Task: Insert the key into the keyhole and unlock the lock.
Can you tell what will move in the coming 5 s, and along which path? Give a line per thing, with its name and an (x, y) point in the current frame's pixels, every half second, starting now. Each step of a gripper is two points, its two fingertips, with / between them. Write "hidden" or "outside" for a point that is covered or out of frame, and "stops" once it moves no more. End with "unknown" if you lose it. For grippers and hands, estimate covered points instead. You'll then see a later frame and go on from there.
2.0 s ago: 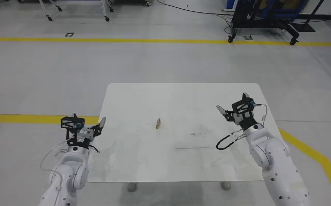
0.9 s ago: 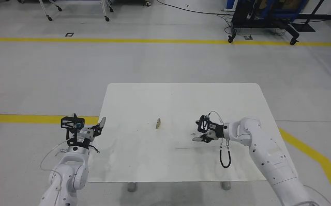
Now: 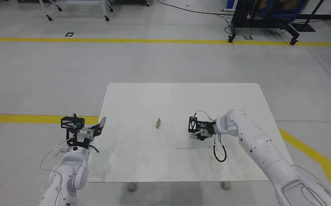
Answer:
small silver key: (193, 134) hidden hidden hidden hidden (190, 134) (194, 134) (210, 125) (215, 126) (229, 100) (232, 94)
clear plastic sheet: (203, 137) (202, 139) (202, 140) (202, 140) (201, 142) (201, 143) (202, 144) stops
robot's left gripper: (75, 115)/(108, 118) (75, 115)/(108, 118) (75, 115)/(108, 118) (87, 99)/(123, 109) (117, 101)/(144, 120) (161, 111)/(174, 139) (174, 115)/(182, 142) (174, 112)/(185, 137) (176, 102)/(193, 128) (143, 92)/(159, 112) (134, 96)/(141, 112)
robot's right gripper: (191, 139)/(192, 130) (189, 134)/(189, 134) (190, 133)/(190, 132) (190, 133)/(190, 132) (189, 134)/(189, 133) (190, 136)/(190, 136) (192, 136)/(192, 136) (210, 123)/(210, 123) (216, 125)/(216, 124) (236, 96)/(236, 96) (239, 91)/(239, 90)

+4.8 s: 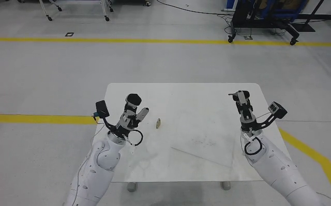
small silver key: (232, 94) (232, 94) (219, 97) (213, 99) (200, 107) (196, 107) (192, 108) (189, 107) (186, 114) (185, 123) (185, 123)
robot's left gripper: (137, 94)/(147, 111) (121, 100)/(123, 111) (142, 103)/(141, 113) (172, 105)/(167, 108) (183, 107)/(183, 107) (189, 106)/(190, 106) (192, 107)/(193, 107) (189, 104)/(189, 104) (184, 113)/(185, 113) (185, 122)/(185, 122) (185, 123)/(185, 123)
robot's right gripper: (240, 90)/(239, 90) (239, 91)/(239, 90) (225, 93)/(225, 93) (219, 95)/(219, 95) (205, 101)/(205, 101) (195, 105)/(195, 105) (195, 103)/(195, 103) (198, 103)/(194, 105) (194, 122)/(197, 113) (186, 123)/(187, 120) (185, 124)/(185, 123)

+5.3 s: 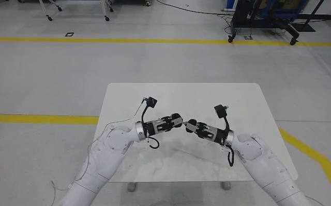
small silver key: (184, 123) (199, 110) (209, 102) (209, 102) (209, 102) (209, 102) (209, 102) (209, 102) (203, 98) (197, 96) (191, 100)
brass padlock: hidden (158, 124) (158, 124) (158, 124) (159, 123) (158, 120) (158, 110) (167, 94) (178, 105) (188, 113) (189, 114)
robot's left gripper: (183, 119)/(183, 119) (150, 105)/(160, 112) (136, 117)/(155, 123) (150, 117)/(163, 122) (155, 120)/(163, 124) (160, 121)/(160, 121) (155, 111)/(156, 111) (161, 95)/(161, 95) (174, 105)/(174, 105) (182, 111)/(182, 111) (185, 111)/(185, 111)
robot's right gripper: (185, 125)/(185, 125) (201, 113)/(201, 112) (212, 106)/(212, 106) (212, 106)/(212, 106) (212, 106)/(212, 106) (212, 106)/(212, 106) (212, 106)/(212, 106) (212, 106)/(212, 106) (210, 104)/(210, 103) (200, 99)/(200, 99) (193, 105)/(193, 105)

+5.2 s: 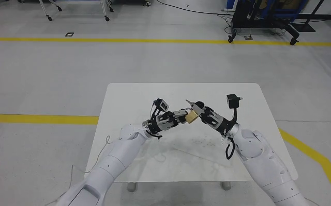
small silver key: (189, 101) (193, 99) (198, 96) (206, 98) (213, 100) (213, 103) (212, 106) (211, 111) (211, 111) (212, 108) (212, 106)
brass padlock: (190, 115) (185, 112) (180, 110) (182, 107) (184, 105) (187, 104) (190, 102) (195, 104) (202, 102) (205, 101) (205, 99)
robot's left gripper: (187, 112)/(187, 111) (188, 112)/(188, 112) (185, 106)/(185, 105) (184, 102)/(183, 102) (187, 101)/(187, 101) (193, 107)/(193, 107) (193, 101)/(193, 101) (194, 103)/(194, 103) (205, 100)/(205, 100) (206, 100)/(206, 99) (206, 97)/(206, 97)
robot's right gripper: (191, 106)/(191, 106) (189, 106)/(189, 106) (197, 101)/(197, 101) (204, 99)/(204, 99) (215, 104)/(215, 104) (214, 106)/(214, 106) (214, 108)/(214, 109) (214, 111)/(214, 111) (211, 114)/(211, 114) (214, 108)/(214, 108) (214, 108)/(214, 108)

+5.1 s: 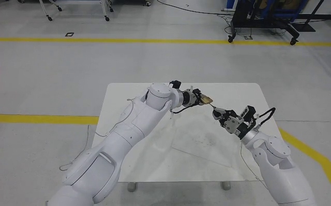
small silver key: (213, 106) (214, 105) (214, 105) (213, 105) (210, 106) (209, 103) (211, 102) (212, 101) (214, 100) (217, 98) (219, 95)
brass padlock: (205, 99) (205, 98) (206, 99) (206, 100) (206, 101) (204, 98) (206, 97) (208, 96) (208, 95) (211, 93) (212, 91)
robot's left gripper: (206, 97)/(206, 97) (206, 96)/(206, 96) (206, 97)/(206, 97) (207, 98)/(207, 98) (207, 99)/(207, 99) (204, 95)/(204, 94) (208, 92)/(208, 92) (211, 92)/(211, 92) (211, 92)/(211, 92) (210, 91)/(210, 91) (210, 88)/(210, 88)
robot's right gripper: (214, 108)/(214, 108) (215, 106)/(215, 106) (215, 106)/(215, 106) (214, 107)/(214, 107) (211, 107)/(210, 107) (219, 98)/(207, 119) (220, 97)/(204, 119) (219, 97)/(211, 107) (214, 100)/(213, 100) (218, 98)/(218, 98) (226, 91)/(219, 97)

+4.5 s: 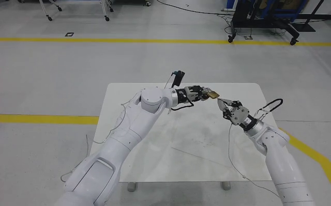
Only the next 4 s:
small silver key: (217, 98) (219, 95) (217, 100) hidden hidden hidden hidden hidden (214, 134)
brass padlock: (211, 93) (212, 91) (210, 95) (210, 99) (214, 100) (221, 109) (208, 124) (209, 126) (209, 128)
robot's left gripper: (210, 91)/(210, 91) (210, 88)/(210, 88) (210, 91)/(210, 91) (210, 96)/(210, 96) (207, 103)/(212, 96) (184, 94)/(187, 74) (174, 101)/(175, 84) (174, 101)/(175, 84) (163, 89)/(170, 75)
robot's right gripper: (218, 98)/(218, 98) (226, 91)/(219, 97) (224, 93)/(215, 101) (215, 97)/(212, 101) (217, 99)/(217, 99) (225, 107)/(225, 108) (210, 121)/(210, 121) (213, 114)/(216, 128) (266, 96)/(249, 111)

